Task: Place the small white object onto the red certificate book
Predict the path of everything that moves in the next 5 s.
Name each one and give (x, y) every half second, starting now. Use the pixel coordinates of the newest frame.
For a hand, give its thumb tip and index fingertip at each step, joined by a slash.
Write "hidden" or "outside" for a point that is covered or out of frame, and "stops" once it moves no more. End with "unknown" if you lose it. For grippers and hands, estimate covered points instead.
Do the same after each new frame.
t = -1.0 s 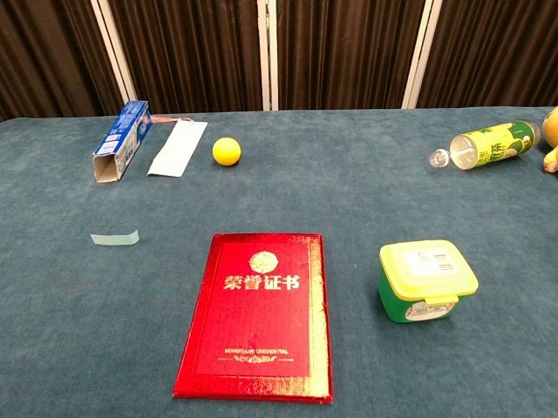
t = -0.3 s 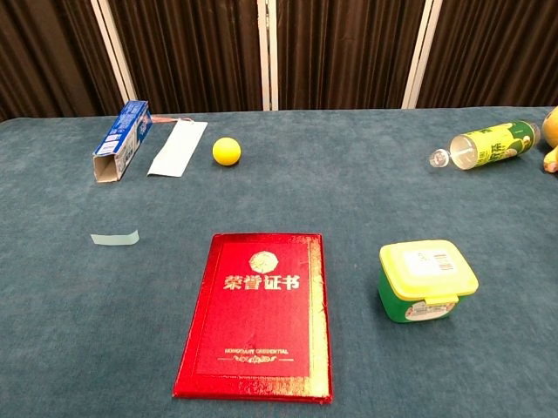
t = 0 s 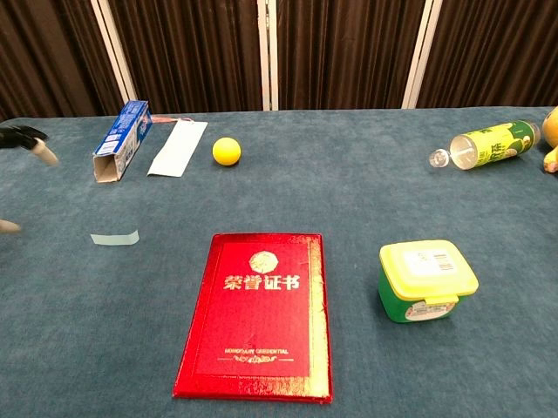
small white paper strip: (115, 239) (115, 239) (115, 239) (116, 237) (139, 212) (219, 214) (267, 250) (264, 271) (255, 280) (250, 280) (250, 280)
left robot hand: (17, 228)/(56, 162) (86, 234)/(100, 213) (94, 240)/(104, 230) (104, 240)/(107, 233) (129, 213)/(131, 209) (207, 213)/(209, 208) (257, 246)/(261, 241) (253, 272)/(267, 258) (237, 268)/(293, 208) (183, 199)/(247, 91) outside

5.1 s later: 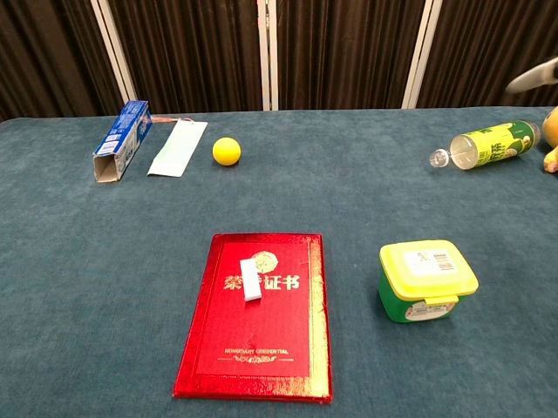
right robot hand: (556, 122)/(510, 88) (398, 177)/(335, 200) (289, 237)/(256, 264) (277, 258)/(248, 285) (273, 272)/(246, 297) (277, 282)/(253, 306) (279, 282)/(254, 305) (282, 282)/(255, 304) (282, 281)/(257, 304) (287, 286)/(262, 307) (288, 279)/(264, 300)

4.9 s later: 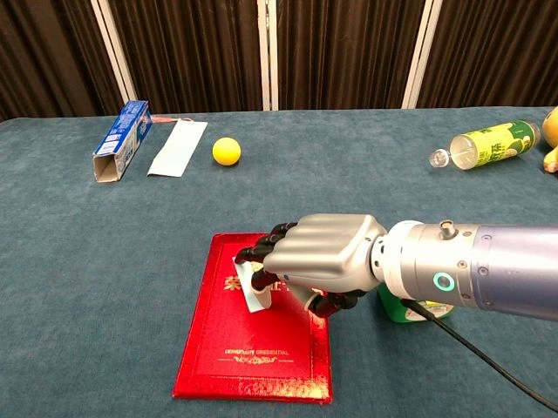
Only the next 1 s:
right robot hand: (290, 286)/(266, 306) (281, 253)/(255, 279) (371, 150)/(311, 124)

